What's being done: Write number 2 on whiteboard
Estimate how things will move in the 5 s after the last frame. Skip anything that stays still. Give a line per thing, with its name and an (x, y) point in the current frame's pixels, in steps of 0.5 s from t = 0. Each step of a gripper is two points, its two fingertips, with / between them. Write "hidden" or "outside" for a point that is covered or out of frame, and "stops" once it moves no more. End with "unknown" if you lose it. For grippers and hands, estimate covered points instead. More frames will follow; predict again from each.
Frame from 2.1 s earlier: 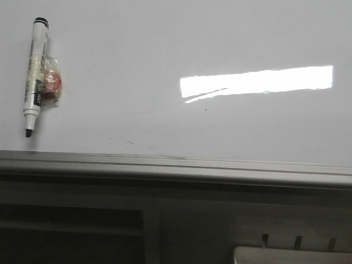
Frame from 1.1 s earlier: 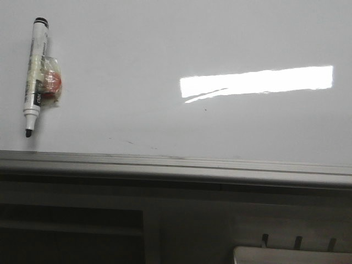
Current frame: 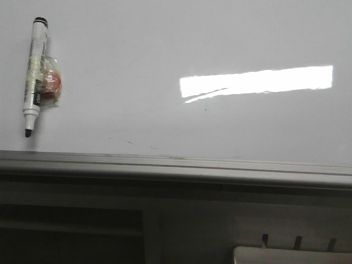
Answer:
white marker with taped red magnet: (37, 78) (37, 78) (37, 78) (37, 78) (37, 77) (36, 77) (41, 79) (61, 89) (95, 90) (114, 100) (114, 101)
left gripper: outside outside outside outside (30, 90)/(21, 82) (43, 108)/(29, 97) (51, 105)/(36, 94) (67, 123)/(53, 109) (75, 143)/(63, 115) (84, 157)/(74, 121) (84, 157)/(74, 121)
right gripper: outside outside outside outside outside outside outside outside outside (273, 92)/(268, 62) (157, 107)/(157, 82)

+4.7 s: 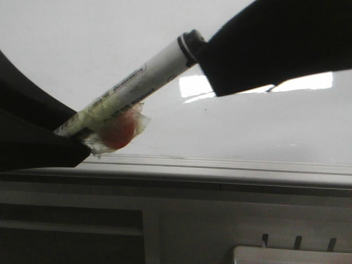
white marker with taped red magnet: (114, 101) (114, 101) (116, 84) (118, 67) (130, 52) (148, 39) (165, 30) (176, 32) (178, 61) (180, 93) (194, 91)
right gripper: (208, 77)/(203, 54) (123, 127)/(125, 100) (130, 99)/(131, 76) (137, 71)/(136, 51) (148, 51)/(147, 35) (161, 37)/(161, 23) (174, 28)/(173, 16) (184, 29)/(184, 18) (188, 58)/(188, 46) (194, 91)/(194, 77) (216, 92)/(218, 70)

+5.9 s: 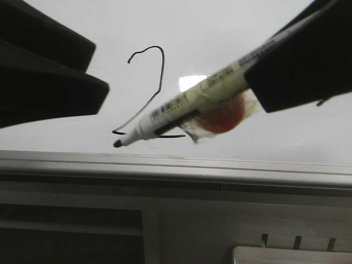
white marker with taped red magnet: (220, 87) (183, 76) (146, 66) (129, 60) (117, 51) (97, 47) (52, 67) (54, 72) (56, 77) stops
left gripper: (105, 98)/(92, 56) (106, 100)/(94, 55) (106, 103)/(96, 54) (102, 118)/(88, 71) (96, 118)/(78, 78) (85, 108)/(64, 79) (57, 110)/(38, 90) (71, 108)/(48, 72) (85, 107)/(57, 54) outside outside
right gripper: (256, 94)/(261, 56) (217, 82)/(219, 49) (177, 70)/(177, 41) (161, 64)/(162, 34) outside outside outside outside outside outside outside

